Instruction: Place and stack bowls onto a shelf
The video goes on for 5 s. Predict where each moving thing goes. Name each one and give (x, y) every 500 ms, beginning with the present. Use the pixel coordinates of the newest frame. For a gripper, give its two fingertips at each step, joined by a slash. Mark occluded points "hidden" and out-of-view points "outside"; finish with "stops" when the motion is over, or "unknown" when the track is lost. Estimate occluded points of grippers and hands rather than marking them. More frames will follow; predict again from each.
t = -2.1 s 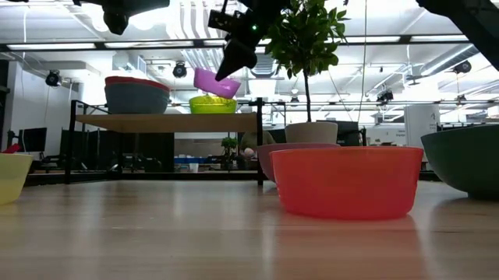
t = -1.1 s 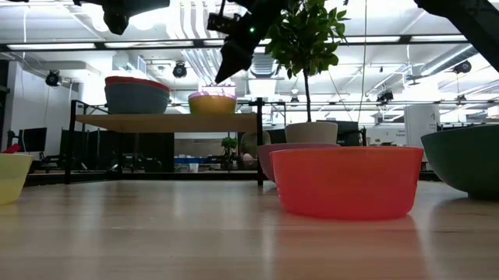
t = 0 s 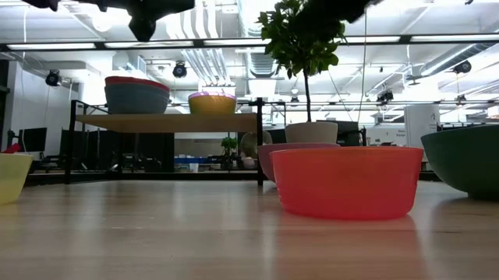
pink bowl: (299, 166) (299, 166) (299, 166) (299, 166) (299, 166) (296, 165) (297, 146) (258, 88) (212, 59) (179, 62) (147, 65)
robot's left gripper: (193, 2)/(193, 2) outside (241, 18)/(241, 18) (285, 64)/(290, 59) (302, 129)/(308, 134) (299, 156)/(303, 162) (305, 148)/(305, 148) (269, 78)/(269, 78) (170, 19)/(170, 19) (144, 39)/(144, 39) (153, 59)/(153, 59)
robot's right gripper: (290, 26)/(289, 28) (311, 46)/(310, 48) (340, 58)/(338, 60) (373, 33)/(370, 35) (388, 21)/(384, 24) (384, 27)/(380, 30) (384, 28)/(380, 31) (385, 32)/(381, 35) stops

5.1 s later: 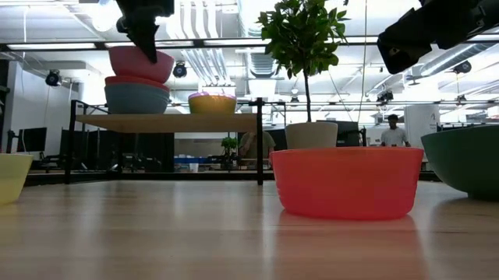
pink bowl: (140, 66) (141, 71) (140, 73) (140, 73) (137, 79) (136, 83) (136, 84) (136, 87) stops
robot's left gripper: (154, 61)/(154, 61) (155, 67)/(155, 67) (153, 63)/(155, 63) (166, 47)/(169, 47) (163, 62)/(163, 62) (153, 62)/(153, 62) (122, 62)/(122, 62) (126, 63)/(126, 63) (159, 28)/(159, 28) outside outside
robot's right gripper: (385, 33)/(382, 36) (385, 33)/(382, 36) (385, 33)/(382, 36) (385, 33)/(382, 36) (385, 33)/(382, 36) (384, 31)/(381, 34) (379, 23)/(376, 26) (378, 20)/(375, 24) (357, 16)/(356, 21) (392, 58)/(393, 61) (456, 103)/(459, 105)

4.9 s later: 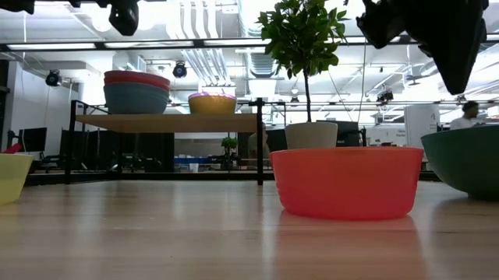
dark green bowl: (487, 162) (487, 162) (446, 117) (402, 69) (343, 20) (332, 1) (331, 0) (322, 0) (311, 0) (246, 7) (177, 18)
robot's right gripper: (454, 96)/(456, 98) (451, 129)/(456, 129) (450, 168)/(451, 167) (422, 81)/(422, 81) outside outside outside outside outside outside outside

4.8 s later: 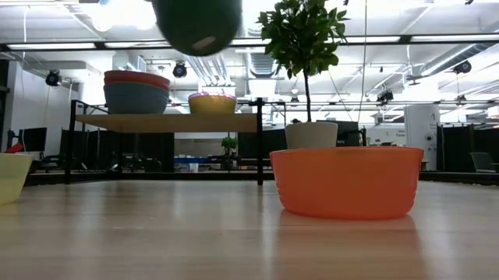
dark green bowl: (197, 18) (136, 19) (137, 44) (139, 61) (138, 66) (138, 66) (138, 68) (137, 74) (137, 81) stops
robot's left gripper: outside (150, 11)/(150, 11) (151, 44)/(151, 44) (152, 59)/(152, 59) (153, 56)/(155, 55) (163, 23)/(164, 22) (162, 51)/(162, 51) (157, 56)/(157, 56) (133, 59)/(133, 59) (138, 52)/(138, 52) (154, 12)/(154, 12)
robot's right gripper: outside outside outside outside outside outside outside outside outside outside (317, 2)/(312, 23)

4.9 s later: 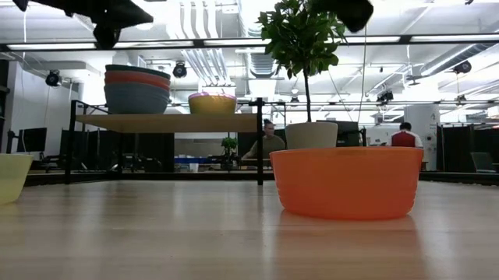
orange-red plastic bowl: (347, 183) (347, 183) (347, 183) (344, 183) (325, 181) (274, 179) (271, 183) (263, 165) (243, 121) (222, 78) (211, 58)
robot's left gripper: (153, 20)/(153, 20) outside outside outside outside outside outside outside outside outside outside
robot's right gripper: outside/(311, 6) (315, 49)/(313, 67) (308, 113)/(299, 122) (311, 173)/(302, 176) (285, 148)/(285, 148) (234, 73)/(234, 73) (245, 129)/(239, 137) (251, 183)/(249, 184) (212, 117)/(212, 117) (214, 49)/(214, 49) (230, 53)/(230, 53)

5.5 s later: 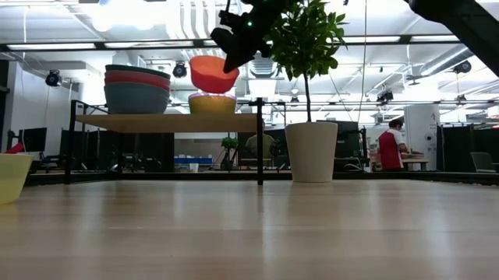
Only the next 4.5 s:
orange-red plastic bowl: (214, 75) (212, 78) (212, 96) stops
pale yellow plastic bowl: (3, 179) (3, 179) (3, 179) (3, 179) (3, 179) (3, 179) (3, 179) (3, 179) (38, 95) (173, 25)
robot's left gripper: outside outside outside outside outside (128, 69)/(128, 69) (44, 122)/(24, 115) (28, 182)/(10, 183) (43, 146)/(43, 146) (181, 35)/(181, 35)
robot's right gripper: (229, 62)/(229, 62) (228, 61)/(228, 61) (227, 68)/(230, 68) (221, 49)/(225, 48) outside outside (369, 8)/(366, 12) (375, 7)/(373, 10) (388, 5)/(385, 9) outside

